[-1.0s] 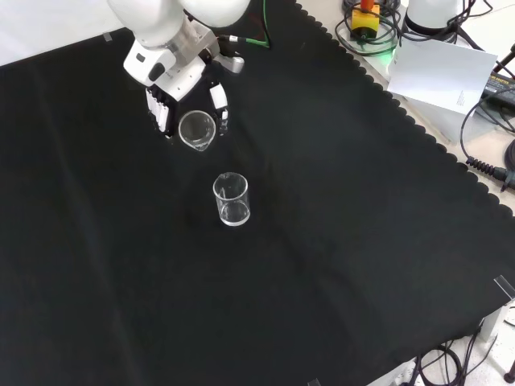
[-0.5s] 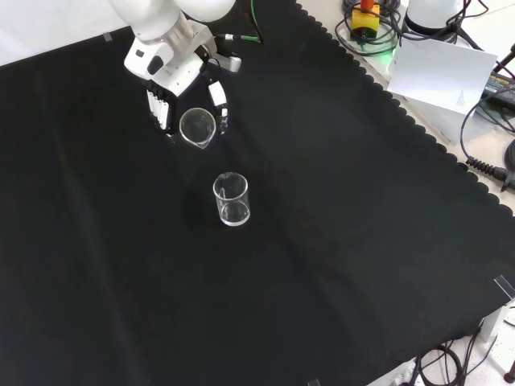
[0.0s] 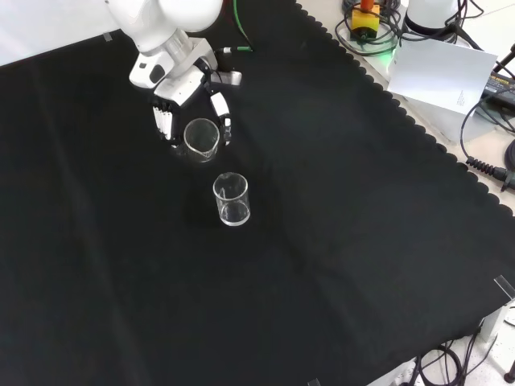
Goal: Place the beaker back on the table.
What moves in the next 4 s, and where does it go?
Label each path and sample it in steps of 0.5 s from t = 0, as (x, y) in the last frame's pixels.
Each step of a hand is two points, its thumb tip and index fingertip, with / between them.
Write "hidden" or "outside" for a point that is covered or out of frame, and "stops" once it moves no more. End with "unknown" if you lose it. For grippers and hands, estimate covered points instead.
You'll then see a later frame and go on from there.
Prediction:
clear glass beaker: (201, 141) (198, 147) (198, 156) (195, 159) (192, 160) (192, 161) (192, 161) stops
white robot hand: (225, 146)/(180, 154) (221, 150)/(178, 157) (220, 159)/(179, 165) (216, 162)/(176, 167) (214, 163)/(175, 168) (213, 164)/(175, 169) (214, 163)/(174, 169) (212, 162)/(171, 168) (208, 158)/(167, 165)

